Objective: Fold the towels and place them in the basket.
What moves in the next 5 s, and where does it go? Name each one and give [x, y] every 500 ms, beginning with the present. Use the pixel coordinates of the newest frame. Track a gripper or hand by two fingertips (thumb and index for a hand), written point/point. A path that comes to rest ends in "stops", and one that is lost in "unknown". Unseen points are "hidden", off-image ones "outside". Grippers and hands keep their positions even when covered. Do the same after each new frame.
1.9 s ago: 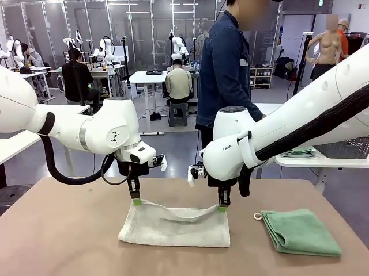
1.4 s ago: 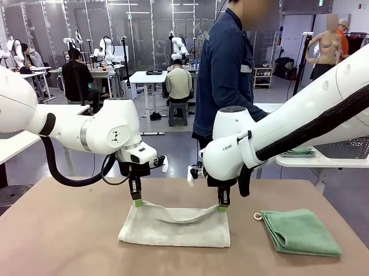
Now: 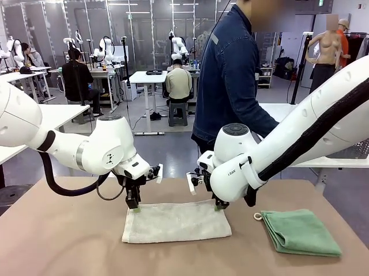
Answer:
gray plastic basket: [342, 140] [342, 140] [342, 140] [342, 140] [342, 140] [342, 140] [326, 131] [300, 122] [289, 118] [285, 116] [284, 116]
hand on the right: outside outside outside outside outside [306, 121]/[314, 121] [296, 120]/[305, 118] [279, 114]/[288, 112] [269, 108]/[275, 108] [268, 105]/[274, 105] [272, 103]/[279, 103]
robot's left gripper: [136, 211]/[138, 198] [131, 208]/[131, 190] [123, 211]/[120, 193] [126, 209]/[123, 191] [105, 185]/[101, 169] [76, 161]/[70, 144] [19, 140]/[13, 125] outside stops
robot's right gripper: [214, 195]/[218, 211] [220, 192]/[221, 212] [224, 195]/[216, 212] [224, 196]/[217, 214] [226, 204]/[210, 216] [236, 211]/[214, 219] [237, 212]/[215, 220] [230, 215]/[216, 219] [224, 219]/[216, 220] [218, 220]/[217, 220] [218, 220]/[217, 220]

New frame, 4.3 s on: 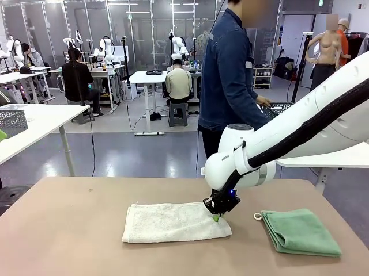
white towel: [176, 223] [176, 223] [183, 222] [203, 218] [203, 219] [198, 222] [194, 223] stops
hand on the left: outside outside outside outside outside outside outside outside [254, 147]/[248, 151] [233, 168]/[225, 172] [234, 163]/[227, 167]
hand on the right: [265, 106]/[272, 106] [271, 103]/[278, 102] [273, 104]/[280, 103] [289, 87]/[296, 86] outside outside outside outside outside outside outside
robot's right gripper: [218, 220]/[217, 220] [218, 220]/[217, 220] [222, 212]/[220, 212] [245, 184]/[244, 185] [213, 183]/[211, 183] [193, 199]/[191, 200] [191, 197]/[165, 201] [190, 197]/[166, 200] [189, 198]/[164, 200] [189, 198]/[164, 200] [187, 193]/[162, 194]

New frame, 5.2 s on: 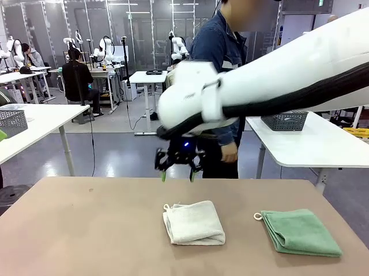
white towel: [194, 224] [194, 224] [194, 224] [194, 224] [194, 224] [193, 224] [188, 224] [186, 224] [186, 224] [192, 221] [222, 207]
hand on the left: [236, 158]/[231, 162] outside [227, 152]/[223, 156] [207, 154]/[204, 158] [165, 157]/[163, 161] [147, 158]/[145, 163] [144, 158]/[142, 163] [154, 160]/[153, 165] [172, 165]/[170, 170] [182, 167]/[180, 173] [176, 169]/[173, 174]
hand on the right: outside outside outside outside [222, 148]/[225, 153] [209, 153]/[211, 157] [208, 154]/[210, 160] [212, 158]/[214, 163] outside outside outside
robot's right gripper: [191, 180]/[165, 179] [225, 181]/[202, 170] [227, 208]/[209, 195] [223, 220]/[206, 207] [217, 226]/[199, 213] [215, 227]/[199, 216] [208, 227]/[199, 221] [202, 224]/[201, 223] [202, 224]/[201, 223] [204, 218]/[203, 218] [228, 194]/[227, 194]

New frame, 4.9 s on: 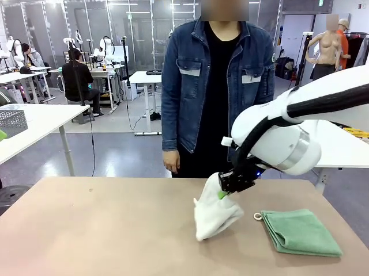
white towel: [216, 208] [243, 201] [278, 207] [294, 217] [306, 228] [307, 233] stops
hand on the left: [179, 168]/[176, 173] [164, 172]/[161, 177] [162, 174]/[159, 178] [163, 174]/[161, 178] [165, 173]/[163, 178] [167, 173]/[164, 178] [167, 173]/[164, 178] [166, 172]/[164, 178] [169, 171]/[166, 177] [172, 170]/[170, 177] [173, 164]/[171, 170]
hand on the right: outside [231, 169]/[234, 174] [227, 170]/[229, 175] [228, 171]/[229, 176] [230, 172]/[231, 177] [232, 173]/[233, 178] [231, 173]/[232, 178] [231, 173]/[232, 178] [235, 174]/[236, 179] [238, 174]/[239, 178] [294, 186]/[298, 195]
robot's right gripper: [223, 197]/[222, 196] [249, 189]/[248, 189] [284, 193]/[282, 193] [309, 203]/[306, 203] [334, 210]/[315, 212] [337, 205]/[315, 209] [339, 205]/[315, 209] [339, 205]/[315, 209] [357, 179]/[332, 184] outside outside

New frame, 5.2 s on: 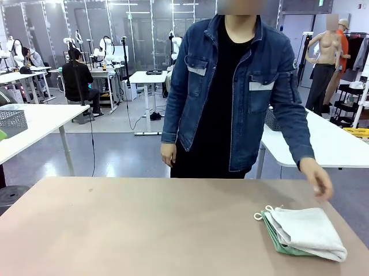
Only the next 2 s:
white towel: [307, 233] [299, 196] [291, 159] [285, 126] [287, 108]
green towel: [300, 233] [295, 198] [290, 162] [286, 130] [286, 111]
hand on the left: [174, 162]/[172, 167] [175, 168]/[172, 173] [175, 174]/[172, 179] [184, 177]/[180, 182] [227, 167]/[221, 172]
hand on the right: [317, 191]/[322, 202] [300, 166]/[309, 172] [282, 140]/[295, 143] [268, 116]/[285, 116] [269, 104]/[283, 100]

